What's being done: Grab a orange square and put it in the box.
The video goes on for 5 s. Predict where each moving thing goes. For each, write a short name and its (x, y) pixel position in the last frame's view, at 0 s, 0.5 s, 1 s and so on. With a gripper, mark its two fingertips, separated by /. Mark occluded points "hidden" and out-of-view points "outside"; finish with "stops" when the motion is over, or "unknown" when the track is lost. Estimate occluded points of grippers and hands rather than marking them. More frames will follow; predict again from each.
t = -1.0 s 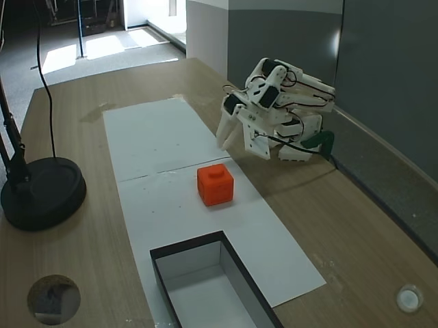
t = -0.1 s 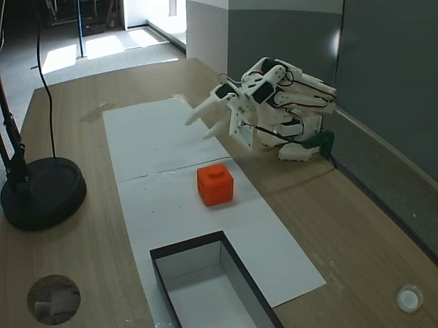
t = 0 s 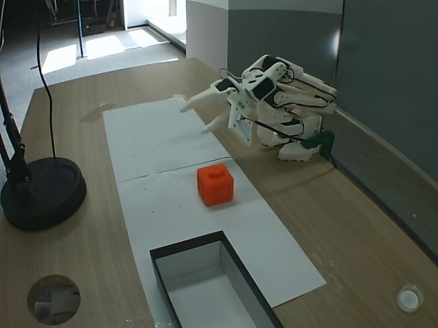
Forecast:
orange cube: (215, 184) (215, 184) (215, 184) (215, 184) (215, 184) (215, 184) (217, 183) (209, 166) (184, 130) (201, 118) (235, 225)
white robot gripper: (181, 111)/(201, 133) (191, 64)/(218, 100) (218, 157)/(246, 148) (209, 168)/(240, 157) (201, 178)/(234, 165) (200, 184)/(232, 170) (206, 187)/(232, 171) (202, 171)/(224, 158) (179, 128)/(203, 123) (216, 100)/(227, 106) (248, 222)/(256, 212)

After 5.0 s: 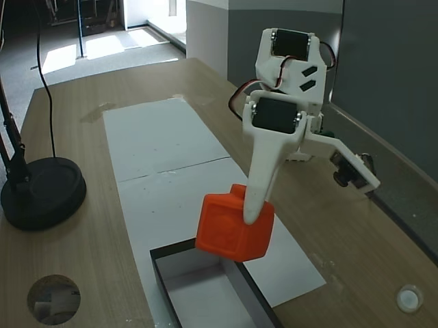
orange cube: (235, 225) (232, 260) (209, 318) (218, 326) stops
black box with white interior: (217, 301) (217, 301) (203, 303) stops
white robot gripper: (248, 222)/(256, 212) (248, 233)/(255, 233) (236, 215)/(244, 216) (200, 102)/(204, 106) (245, 12)/(245, 17) (253, 27)/(253, 32) (257, 15)/(256, 20) (229, 33)/(229, 38) (208, 95)/(211, 101) (202, 144)/(206, 147) (215, 150)/(219, 153)

